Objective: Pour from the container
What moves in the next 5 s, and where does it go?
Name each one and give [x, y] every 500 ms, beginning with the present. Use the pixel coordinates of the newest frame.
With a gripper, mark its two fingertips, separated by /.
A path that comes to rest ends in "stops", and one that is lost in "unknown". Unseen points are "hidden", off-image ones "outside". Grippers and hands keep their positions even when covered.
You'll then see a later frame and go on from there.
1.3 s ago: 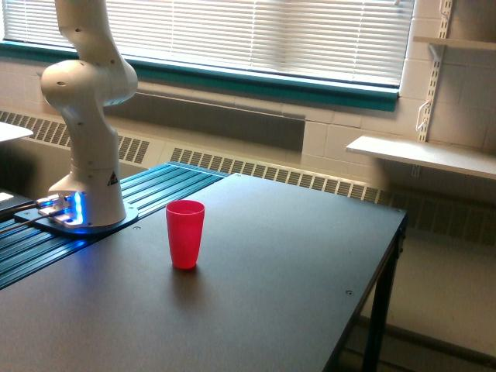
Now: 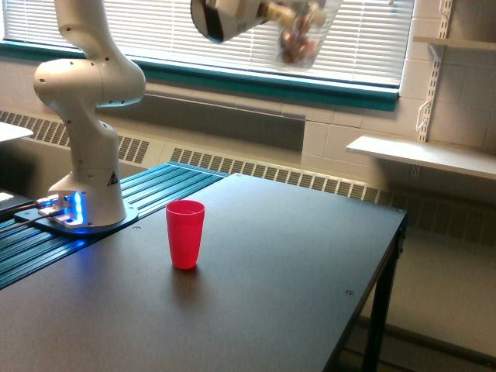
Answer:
clear plastic cup: [307, 27] [295, 47] [287, 63] [279, 78] [256, 80] [231, 86] [226, 84] [206, 90] [189, 93] [172, 110] [158, 140]
pile of wrapped candies: [296, 45] [281, 64] [272, 78] [262, 91] [240, 94] [215, 103] [210, 99] [190, 104] [170, 105] [152, 124] [139, 154]
wrapped candy: [296, 42] [282, 62] [273, 77] [263, 92] [241, 95] [216, 103] [212, 99] [191, 104] [171, 105] [154, 124] [141, 154]
gripper: [308, 20]/[311, 20] [279, 43]/[282, 44] [292, 68]/[293, 70] [278, 83]/[279, 85] [258, 78]/[259, 81] [230, 91]/[232, 92] [225, 90]/[226, 91] [207, 96]/[206, 96] [191, 98]/[189, 98] [175, 110]/[173, 111] [156, 148]/[153, 148]

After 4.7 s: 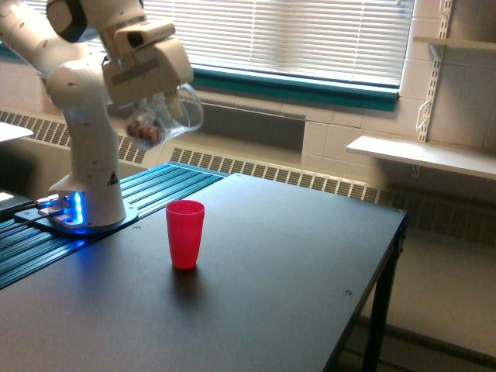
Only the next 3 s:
clear plastic cup: [165, 116] [153, 155] [163, 167] [174, 177] [188, 176] [202, 174] [209, 173]
pile of wrapped candies: [145, 131] [136, 170] [153, 181] [174, 192] hidden hidden hidden
wrapped candy: [147, 131] [137, 170] [154, 181] [174, 191] [169, 222] [164, 253] [162, 266]
gripper: [166, 123]/[164, 123] [155, 160]/[151, 160] [165, 170]/[161, 171] [179, 183]/[175, 184] [195, 183]/[191, 184] [208, 179]/[205, 181] [216, 173]/[213, 174]

